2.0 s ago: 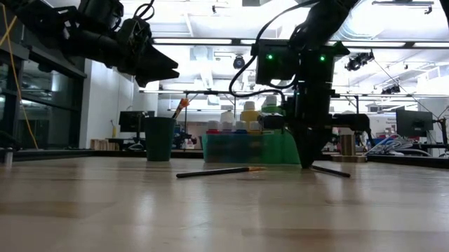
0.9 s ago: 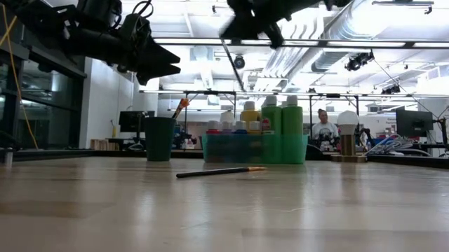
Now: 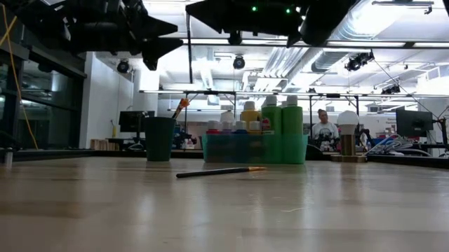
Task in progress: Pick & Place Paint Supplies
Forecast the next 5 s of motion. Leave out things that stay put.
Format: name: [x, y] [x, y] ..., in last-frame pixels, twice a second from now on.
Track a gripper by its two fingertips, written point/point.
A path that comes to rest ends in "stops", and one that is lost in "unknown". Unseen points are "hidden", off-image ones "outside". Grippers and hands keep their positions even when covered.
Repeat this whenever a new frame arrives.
black paintbrush: [189, 46] [176, 42] [177, 46] [177, 50] [178, 60] [173, 74] [165, 85] [156, 131] stops
robot's left gripper: [183, 43]/[178, 30] [183, 38]/[178, 25] [181, 29]/[180, 28] [181, 31]/[181, 30] [183, 45]/[183, 45] [176, 60]/[176, 60] [169, 70]/[170, 70] [166, 75]/[172, 74] stops
robot's right gripper: [187, 6]/[187, 6] [176, 4]/[176, 4] [176, 8]/[176, 8] [174, 10]/[178, 16] [185, 8]/[200, 25] [203, 24]/[222, 34] [207, 30]/[226, 39] [209, 40]/[228, 46] [252, 86]/[252, 97] [275, 147]/[261, 148] [274, 170]/[255, 165]

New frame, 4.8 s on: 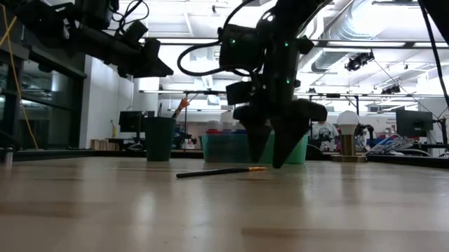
black paintbrush with orange bristles: [221, 172] [220, 170] [218, 168] [217, 166] [213, 166] [210, 167] [210, 167] [210, 167] [211, 166] [206, 154] [181, 111]
robot's left gripper: [166, 74]/[173, 73] [166, 75]/[173, 73] [166, 76]/[172, 75] [166, 77]/[172, 76] [168, 76]/[174, 75] [168, 76]/[174, 75] [168, 76]/[174, 75] [168, 77]/[174, 75] [168, 76]/[174, 75] [172, 75]/[177, 73] [182, 68]/[184, 61]
robot's right gripper: [275, 167]/[256, 161] [274, 173]/[259, 170] [272, 182]/[269, 182] [263, 169]/[263, 169] [258, 156]/[258, 156] [272, 168]/[263, 161] [262, 169]/[255, 165] [261, 169]/[257, 167] [260, 168]/[260, 168] [251, 148]/[251, 148] [223, 99]/[223, 99]

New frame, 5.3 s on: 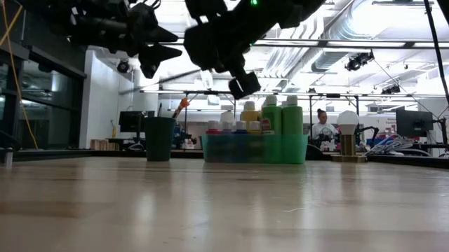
black paintbrush with orange bristles: [164, 80] [150, 64] [143, 57] [140, 59] [145, 76] [149, 77] [163, 69] [167, 58] [168, 90] [168, 122] [168, 129]
robot's left gripper: [182, 54]/[179, 41] [177, 53]/[173, 38] [180, 65]/[176, 51] [179, 64]/[175, 49] [177, 59]/[177, 58] [178, 59]/[178, 59] [183, 48]/[183, 47] [177, 37]/[177, 37] [173, 71]/[173, 71] [171, 81]/[178, 77] [168, 70]/[177, 62]
robot's right gripper: [206, 70]/[206, 70] [197, 55]/[196, 55] [191, 50]/[191, 49] [188, 52]/[188, 52] [188, 52]/[188, 52] [188, 54]/[188, 48] [211, 64]/[221, 40] [209, 67]/[226, 47] [213, 71]/[231, 51] [215, 74]/[232, 54] [270, 93]/[284, 81]

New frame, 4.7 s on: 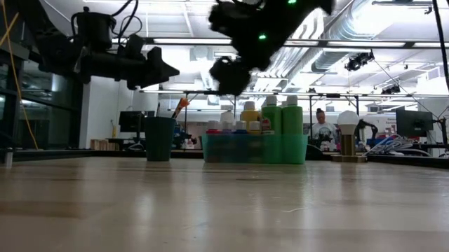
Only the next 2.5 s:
robot's left gripper: [170, 79]/[179, 73] [164, 67]/[171, 57] [150, 42]/[147, 25] [126, 47]/[119, 29] [125, 68]/[120, 55] [124, 83]/[120, 75]
robot's right gripper: [218, 90]/[233, 72] [289, 87]/[304, 86] outside/[334, 29] [368, 4]/[345, 36] [376, 19]/[355, 47] [365, 42]/[352, 66]

